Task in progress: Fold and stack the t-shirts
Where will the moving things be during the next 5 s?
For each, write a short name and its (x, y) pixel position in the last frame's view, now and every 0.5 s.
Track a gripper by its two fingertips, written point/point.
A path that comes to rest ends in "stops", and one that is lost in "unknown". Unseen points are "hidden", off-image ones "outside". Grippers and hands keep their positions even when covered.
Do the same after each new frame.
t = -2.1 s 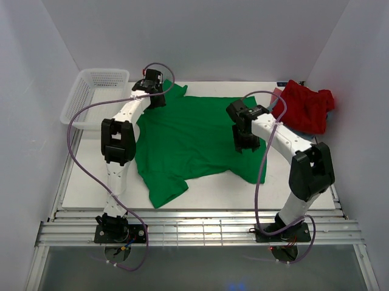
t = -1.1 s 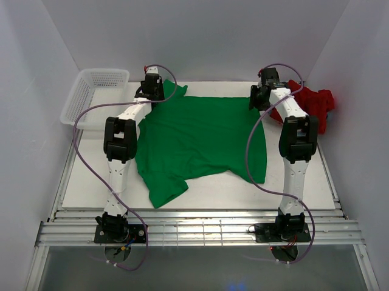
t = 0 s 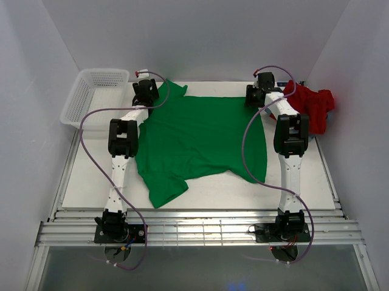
robot's left gripper: (143, 93)/(154, 91) (150, 91)/(161, 89) (152, 91)/(161, 89) (156, 91)/(158, 91) (159, 87)/(160, 86) (155, 87)/(163, 85) (154, 88)/(164, 85) (155, 94)/(164, 92) (159, 94)/(159, 94) (158, 89)/(158, 89) (158, 98)/(158, 98)
robot's right gripper: (246, 105)/(253, 106) (249, 105)/(257, 106) (251, 103)/(258, 104) (250, 105)/(250, 105) (250, 108)/(250, 108) (247, 112)/(247, 112) (246, 113)/(247, 113) (246, 113)/(247, 113) (246, 113)/(247, 113) (247, 107)/(248, 107) (248, 119)/(249, 119)

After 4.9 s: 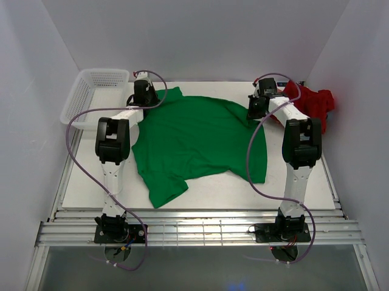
green t-shirt: (196, 141) (196, 146) (196, 152) (197, 153) (198, 155) stops
robot's left gripper: (157, 95)/(157, 95) (156, 107)/(156, 107) (149, 110)/(150, 110) (156, 130)/(156, 130) (152, 135)/(152, 135) (148, 136)/(151, 136) (147, 124)/(153, 123) (181, 123)/(185, 122) (192, 116)/(196, 116) (200, 125)/(202, 125) (202, 134)/(203, 134)
robot's right gripper: (248, 118)/(248, 118) (252, 119)/(253, 119) (256, 134)/(256, 134) (259, 133)/(259, 133) (263, 136)/(263, 136) (264, 137)/(267, 137) (257, 133)/(265, 133) (237, 125)/(242, 126) (221, 120)/(226, 121) (218, 133)/(218, 133) (219, 139)/(219, 139)

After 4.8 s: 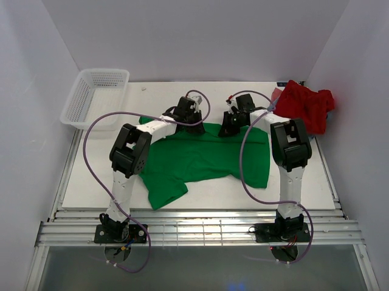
robot's left gripper: (203, 132)/(204, 132) (202, 135)/(203, 135) (201, 135)/(202, 135) (201, 135)/(201, 135) (197, 133)/(197, 133) (194, 126)/(195, 126) (197, 124)/(197, 124) (182, 112)/(192, 112) (174, 118)/(182, 118) (177, 119)/(186, 119) (180, 120)/(182, 120)
robot's right gripper: (219, 135)/(219, 135) (218, 147)/(218, 147) (221, 143)/(222, 143) (230, 132)/(231, 131) (234, 133)/(235, 133) (239, 123)/(240, 123) (245, 106)/(253, 106) (218, 121)/(224, 121) (201, 126)/(206, 125) (203, 127)/(208, 127) (208, 133)/(213, 133)

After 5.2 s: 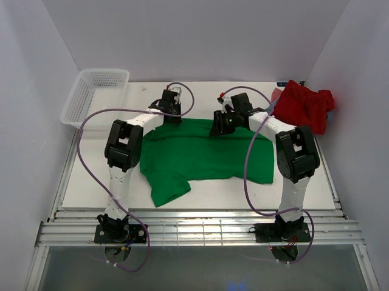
green t-shirt: (202, 154) (201, 155) (201, 155) (201, 155) (201, 155) (200, 154) (200, 154) (200, 156) (199, 164) (198, 168) (198, 168)
robot's left gripper: (179, 121)/(180, 121) (175, 113)/(176, 113) (176, 138)/(183, 138) (179, 126)/(187, 126) (177, 125)/(185, 125) (181, 119)/(181, 119) (176, 123)/(176, 123) (177, 145)/(177, 145) (177, 164)/(178, 164) (173, 153)/(185, 153) (162, 138)/(172, 138)
robot's right gripper: (210, 135)/(215, 134) (213, 141)/(218, 141) (213, 141)/(218, 140) (216, 144)/(222, 143) (220, 149)/(225, 148) (224, 151)/(230, 150) (227, 152)/(233, 151) (233, 160)/(239, 159) (236, 168)/(242, 167) (238, 167)/(245, 165) (237, 174)/(244, 172)

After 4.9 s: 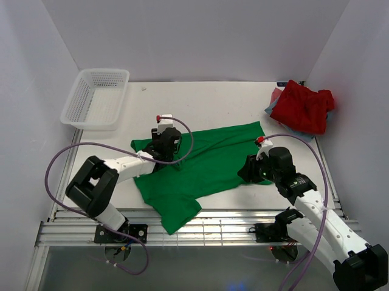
robot's left gripper: (160, 141)/(170, 140) (164, 136)/(174, 137) (161, 140)/(170, 140) (162, 144)/(162, 144) (158, 162)/(158, 162) (163, 184)/(163, 184) (151, 174)/(168, 168) (140, 157)/(145, 156) (148, 151)/(152, 150) stops
robot's right gripper: (238, 172)/(245, 171) (236, 175)/(243, 173) (236, 175)/(242, 173) (236, 174)/(242, 172) (236, 174)/(242, 172) (237, 173)/(243, 171) (232, 143)/(240, 141) (238, 133)/(246, 132) (241, 133)/(248, 131) (248, 131)/(256, 130) (251, 130)/(252, 130)

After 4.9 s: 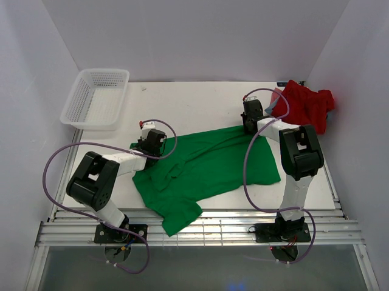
green t-shirt: (199, 170) (200, 170) (200, 170) (201, 172) (200, 169) (199, 162) (198, 147) stops
robot's left gripper: (149, 150)/(152, 150) (151, 149)/(152, 149) (152, 150)/(152, 150) (152, 151)/(152, 151) (153, 150)/(153, 150) (153, 139)/(153, 139) (153, 127)/(153, 127) (149, 122)/(163, 120) (156, 161)/(161, 160) (154, 157)/(160, 157) (154, 156)/(155, 156)
robot's right gripper: (251, 130)/(253, 130) (255, 129)/(256, 129) (261, 145)/(262, 145) (263, 155)/(269, 153) (252, 139)/(252, 139) (244, 133)/(244, 133) (243, 121)/(244, 121) (216, 112)/(220, 110) (203, 150)/(203, 150) (204, 154)/(204, 154) (205, 155)/(205, 155)

